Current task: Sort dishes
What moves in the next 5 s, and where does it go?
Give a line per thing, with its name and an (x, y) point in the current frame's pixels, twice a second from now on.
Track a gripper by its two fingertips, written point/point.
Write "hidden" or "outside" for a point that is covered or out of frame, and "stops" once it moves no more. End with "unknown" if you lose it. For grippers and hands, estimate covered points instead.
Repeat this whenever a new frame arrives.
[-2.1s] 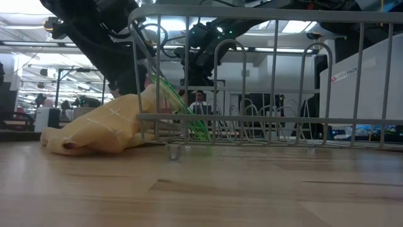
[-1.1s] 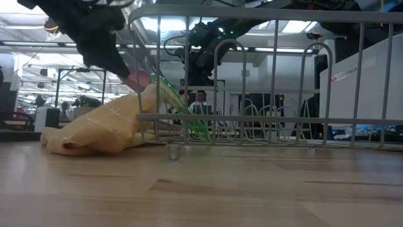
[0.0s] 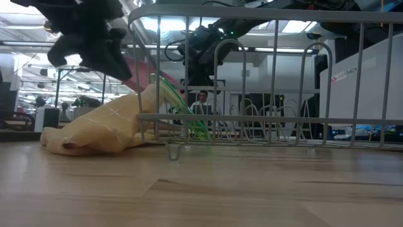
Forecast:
pink plate: (149, 83) (148, 83) (147, 83) (147, 82) (142, 82) (133, 81) (122, 81) (130, 48) (139, 18) (176, 5) (193, 20)
robot's left gripper: (131, 78)/(128, 80) (145, 66)/(139, 74) (132, 79)/(125, 87) (130, 81)/(127, 85) (129, 84)/(129, 84) (129, 83)/(129, 83) (129, 77)/(129, 78) (140, 18)/(140, 18) outside outside outside
robot's right gripper: (182, 91)/(182, 91) (182, 91)/(183, 91) (182, 91)/(183, 91) (181, 88)/(181, 88) (171, 80)/(172, 81) (164, 68)/(168, 77) (164, 55)/(167, 63) (172, 37)/(172, 45) outside/(190, 4) outside outside/(205, 1)

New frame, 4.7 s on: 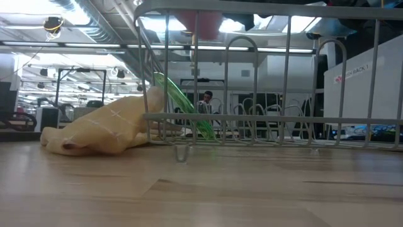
pink plate: (194, 2) (193, 33) (193, 59) (196, 62) (195, 64) (196, 71) (195, 79) (193, 84) (194, 85) (197, 86) (200, 86)
translucent green plate: (186, 106) (186, 106) (186, 106) (191, 107) (191, 107) (191, 107) (192, 108) (193, 109) (193, 109) (195, 109) (197, 110)
robot's left gripper: outside outside (178, 7)/(178, 7) (179, 13)/(179, 7) (178, 21)/(180, 7) (177, 20)/(181, 5) (179, 49)/(185, 38) (175, 43)/(181, 33) (183, 52)/(190, 43) (191, 58)/(197, 50) (189, 51)/(195, 41)
robot's right gripper: outside outside/(205, 2) outside/(206, 3) outside/(206, 8) (209, 0)/(205, 9) (209, 2)/(205, 11) (210, 5)/(206, 15) (210, 6)/(206, 15) outside/(202, 9) stops

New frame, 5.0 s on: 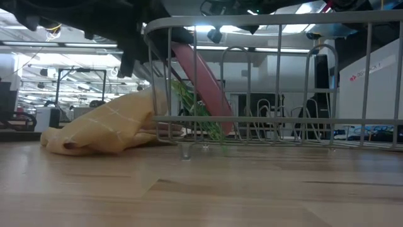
pink plate: (200, 86) (198, 87) (190, 86) (183, 85) (184, 86) (183, 88) (183, 88) (183, 87) (173, 86) (159, 84) (166, 88)
wire dish rack: (288, 84) (288, 84) (278, 85) (270, 86) (270, 86) (270, 86) (270, 86) (274, 85) (272, 82) (268, 79) (268, 78)
translucent green plate: (197, 110) (197, 110) (187, 110) (178, 111) (178, 111) (178, 111) (178, 111) (188, 111) stops
yellow checked towel: (109, 124) (109, 124) (104, 122) (100, 120) (100, 120) (100, 120) (100, 120) (100, 120) (97, 121) (93, 121) (92, 121)
robot's left gripper: (189, 51)/(195, 41) (184, 53)/(189, 43) (171, 48)/(176, 39) (176, 54)/(181, 44) (176, 58)/(180, 48) (176, 58)/(179, 49) (176, 57)/(179, 49) (173, 61)/(175, 54) (169, 65)/(173, 55) (149, 53)/(151, 41) (153, 63)/(157, 52)
robot's right gripper: outside/(201, 9) outside/(201, 9) outside/(201, 9) (202, 3)/(199, 13) (195, 23)/(193, 31) (171, 25)/(170, 31) (159, 52)/(158, 57) (167, 61)/(166, 66) (168, 63)/(167, 67) (171, 66)/(170, 71) (175, 68)/(175, 70)

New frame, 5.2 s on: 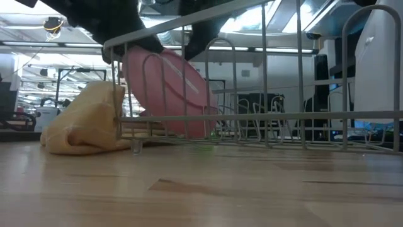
pink plate: (170, 91) (174, 90) (179, 93) (179, 93) (184, 93) (189, 88) (190, 88) (187, 91) (180, 92) (175, 90) (179, 92)
wire dish rack: (269, 78) (269, 78) (275, 78) (275, 78) (278, 81) (277, 87) (275, 89) (274, 89) (271, 90) (268, 91) (268, 91)
translucent green plate: (190, 111) (191, 111) (196, 111) (196, 111) (198, 111) (195, 112) (193, 112) (192, 112) stops
yellow checked towel: (93, 121) (93, 121) (94, 121) (94, 121) (97, 118) (101, 118) (102, 118) (102, 118) (104, 120) stops
robot's left gripper: (158, 62)/(163, 51) (164, 62)/(169, 52) (163, 67)/(169, 57) (163, 67)/(169, 56) (163, 67)/(170, 55) (174, 47)/(180, 31) (178, 55)/(186, 39) (177, 63)/(183, 48) (168, 72)/(171, 63) (160, 61)/(164, 51) (175, 59)/(181, 48)
robot's right gripper: (185, 58)/(185, 60) (226, 38)/(223, 44) (276, 51)/(270, 53) (316, 85)/(309, 81) (326, 92)/(322, 90) (310, 103)/(307, 101) (298, 103)/(296, 100) (299, 103)/(297, 101) (299, 103)/(297, 101) (294, 102)/(292, 100) (266, 81)/(266, 81)

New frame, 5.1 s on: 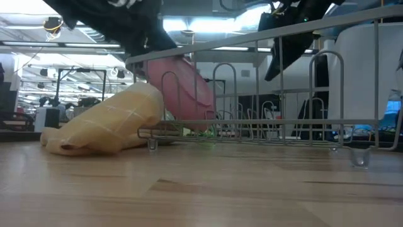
pink plate: (179, 92) (179, 94) (180, 93) (183, 94) (185, 94) (185, 94) (186, 95) (186, 95) (186, 96) (189, 94) (191, 97)
wire dish rack: (268, 91) (268, 91) (268, 91) (273, 91) (277, 90) (280, 90) (283, 89) stops
translucent green plate: (189, 112) (190, 112) (190, 112) (193, 112) (198, 112) (202, 112) (207, 112) stops
robot's left gripper: (176, 68)/(183, 58) (182, 68)/(189, 57) (183, 65)/(190, 54) (183, 66)/(189, 55) (182, 68)/(188, 58) (185, 62)/(190, 52) (184, 64)/(188, 57) (181, 69)/(186, 60) (180, 71)/(185, 61) (182, 65)/(189, 56) (176, 67)/(190, 55)
robot's right gripper: (266, 80)/(265, 80) (221, 47)/(222, 48) (184, 41)/(188, 43) (167, 56)/(171, 58) (176, 67)/(179, 68) (165, 53)/(168, 55) (166, 54)/(168, 56) (166, 55)/(168, 57) (166, 55)/(168, 57) (166, 53)/(168, 55) (167, 56)/(169, 58)

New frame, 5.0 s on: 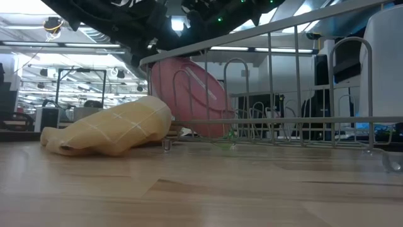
pink plate: (191, 97) (191, 97) (191, 97) (191, 97) (191, 97) (194, 97) (197, 97) (201, 96) (210, 107) stops
robot's left gripper: (176, 67)/(190, 55) (171, 45)/(183, 34) (169, 43)/(181, 27) (165, 49)/(177, 32) (151, 59)/(156, 50) (156, 73)/(160, 68) (170, 78)/(175, 74) (176, 77)/(181, 74) (179, 91)/(184, 88) (168, 77)/(171, 76) (132, 105)/(131, 106)
robot's right gripper: (167, 56)/(169, 58) (167, 55)/(169, 57) (166, 55)/(169, 57) (183, 54)/(185, 56) (241, 14)/(241, 20) (256, 2)/(256, 9) (256, 2)/(255, 9) outside/(251, 5) stops

